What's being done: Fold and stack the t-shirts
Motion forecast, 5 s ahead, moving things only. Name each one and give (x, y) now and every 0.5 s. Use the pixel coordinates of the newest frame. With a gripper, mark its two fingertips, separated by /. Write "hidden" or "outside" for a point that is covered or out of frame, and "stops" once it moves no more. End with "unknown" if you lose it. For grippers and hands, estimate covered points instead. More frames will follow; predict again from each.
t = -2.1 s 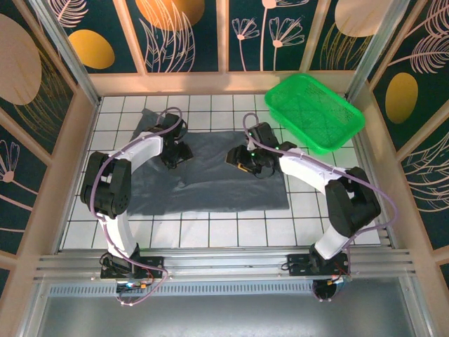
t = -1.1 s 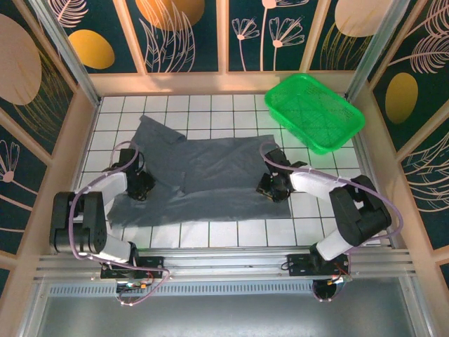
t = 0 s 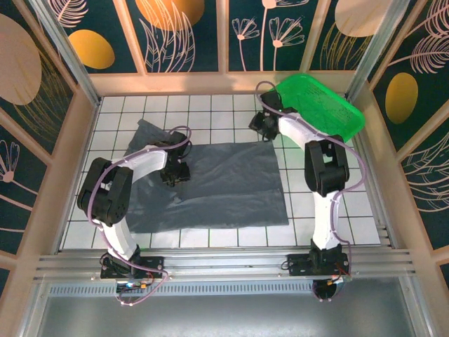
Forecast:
green plastic basket: (314, 113) (330, 113) stops
robot's left gripper: (176, 181)/(184, 180) (178, 180)/(182, 179) (180, 179)/(182, 179) (182, 177)/(184, 177) (178, 167)/(191, 165) (144, 138)/(152, 131) (130, 133)/(136, 124) (133, 128)/(139, 120) (135, 121)/(140, 114) (138, 123)/(141, 119) (139, 118)/(139, 118)
robot's right gripper: (254, 127)/(263, 132) (278, 112)/(285, 119) (265, 115)/(273, 121) (256, 129)/(265, 134) (255, 138)/(264, 143) (266, 140)/(275, 144) (267, 138)/(275, 141) (271, 141)/(271, 141) stops

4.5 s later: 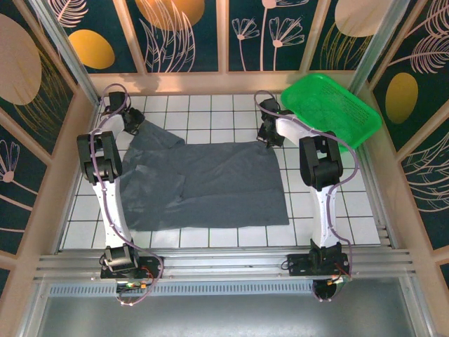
dark gray t-shirt: (196, 183) (196, 183) (196, 183) (195, 184) (196, 186) (199, 192) (198, 199) stops
robot's left gripper: (138, 123)/(141, 119) (139, 117)/(139, 117) (135, 110)/(135, 110) (132, 115)/(132, 115) (126, 131)/(126, 131) (123, 152)/(123, 152) (120, 177)/(120, 177) (112, 181)/(112, 180) (108, 195)/(108, 195) (111, 219)/(116, 208) (131, 193)/(133, 188)
robot's right gripper: (269, 141)/(269, 141) (269, 141)/(269, 141) (269, 141)/(269, 141) (269, 141)/(269, 141) (271, 142)/(271, 142) (272, 143)/(272, 143) (282, 171)/(283, 171) (286, 179)/(286, 179) (283, 190)/(290, 192) (277, 183)/(284, 185) (266, 188)/(270, 190)

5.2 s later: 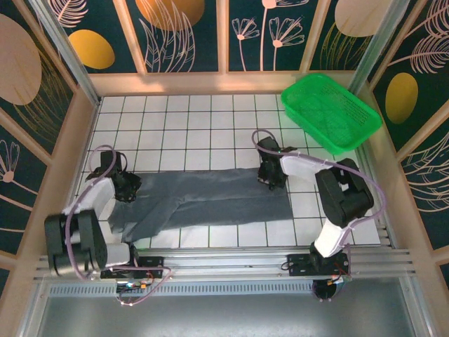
dark gray t-shirt: (197, 199) (199, 173) stops
robot's left gripper: (136, 191)/(137, 187) (128, 163)/(134, 156) (162, 183)/(166, 181) (166, 192)/(174, 190) (165, 191)/(173, 191) (167, 192)/(169, 192) (168, 181)/(168, 181) (163, 168)/(163, 168) (160, 153)/(168, 152) (178, 192)/(182, 189) (158, 182)/(163, 179)
robot's right gripper: (266, 181)/(271, 183) (261, 149)/(268, 151) (235, 154)/(243, 155) (222, 166)/(230, 169) (221, 166)/(229, 168) (221, 166)/(229, 168) (222, 166)/(229, 168) (223, 169)/(231, 172) (227, 173)/(235, 176) stops

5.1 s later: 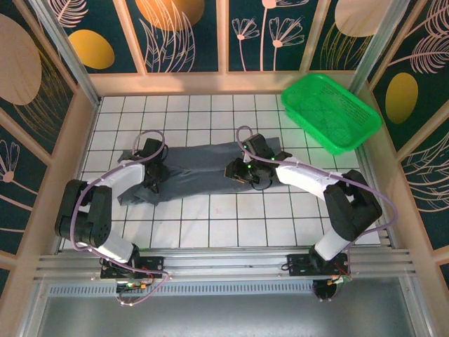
robot's left gripper: (156, 180)/(161, 177) (153, 173)/(158, 171) (143, 165)/(152, 164) (150, 153)/(160, 148) (150, 169)/(156, 164) (171, 166)/(177, 159) (158, 169)/(165, 162) (156, 166)/(160, 163) (161, 162)/(161, 162) (178, 187)/(178, 187) (149, 178)/(154, 171)
robot's right gripper: (228, 175)/(236, 177) (228, 174)/(236, 177) (227, 173)/(235, 176) (227, 173)/(235, 176) (227, 174)/(235, 177) (227, 173)/(234, 176) (227, 173)/(234, 176) (227, 173)/(234, 176) (226, 172)/(234, 175) (223, 162)/(229, 165) (222, 164)/(228, 167)

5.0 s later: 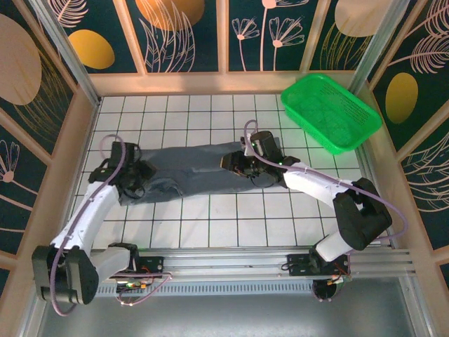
robot's left gripper: (147, 178)/(153, 171) (131, 192)/(134, 188) (134, 193)/(137, 188) (137, 189)/(137, 189) (129, 181)/(131, 177) (133, 193)/(141, 181) (136, 184)/(142, 175) (138, 176)/(138, 175) (128, 173)/(128, 173) (124, 173)/(124, 173) (121, 184)/(127, 178)

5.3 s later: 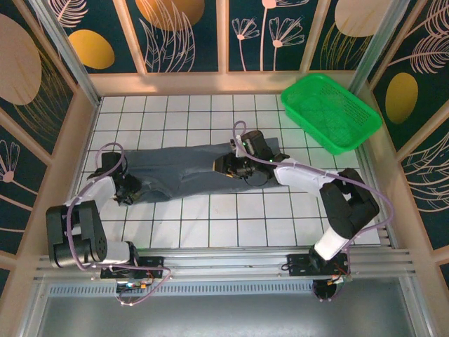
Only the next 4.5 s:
dark gray t-shirt: (200, 171) (199, 171) (197, 171) (195, 172) (194, 172) (194, 172) (194, 171) (193, 168) (192, 164) (196, 166)
robot's left gripper: (131, 193)/(136, 189) (133, 198)/(138, 193) (129, 190)/(129, 190) (122, 189)/(125, 186) (123, 190)/(128, 186) (127, 193)/(129, 191) (110, 186)/(124, 176) (116, 172)/(123, 166) (135, 171)/(136, 169) (152, 129)/(153, 127)
robot's right gripper: (214, 168)/(221, 171) (214, 167)/(220, 170) (214, 167)/(220, 170) (214, 168)/(221, 171) (214, 168)/(221, 171) (214, 169)/(221, 171) (214, 169)/(221, 172) (227, 167)/(233, 169) (257, 150)/(259, 151) (262, 180)/(262, 180)

